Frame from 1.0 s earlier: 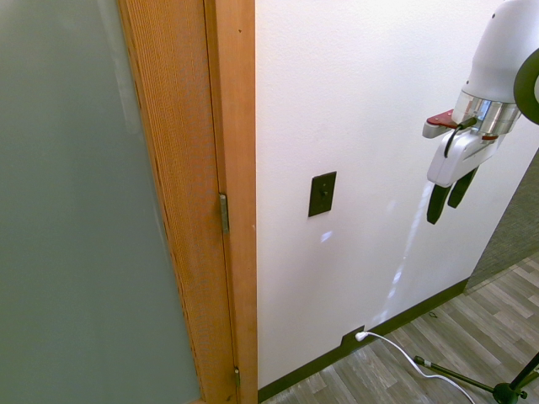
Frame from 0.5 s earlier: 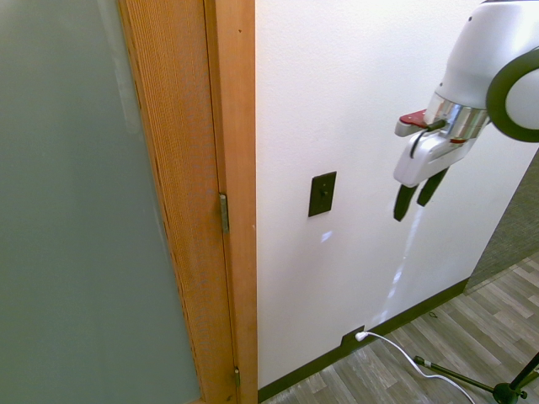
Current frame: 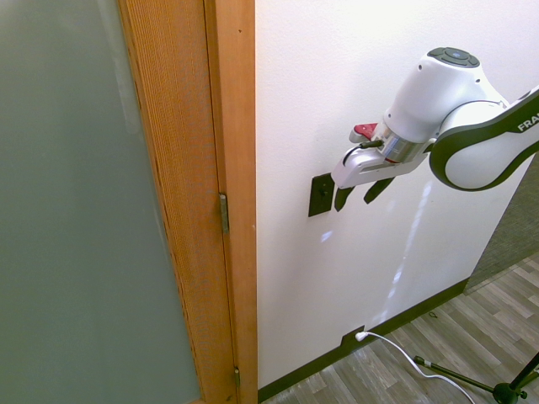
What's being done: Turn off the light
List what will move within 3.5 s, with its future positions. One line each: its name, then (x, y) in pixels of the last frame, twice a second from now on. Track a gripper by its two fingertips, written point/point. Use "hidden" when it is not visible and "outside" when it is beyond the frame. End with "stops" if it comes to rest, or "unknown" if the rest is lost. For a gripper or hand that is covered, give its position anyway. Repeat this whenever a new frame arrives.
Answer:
robot gripper: (338, 210)/(367, 202) (323, 202)/(353, 193) (316, 199)/(340, 191) (321, 198)/(332, 193) (324, 198)/(328, 195) (324, 203)/(327, 201) stops

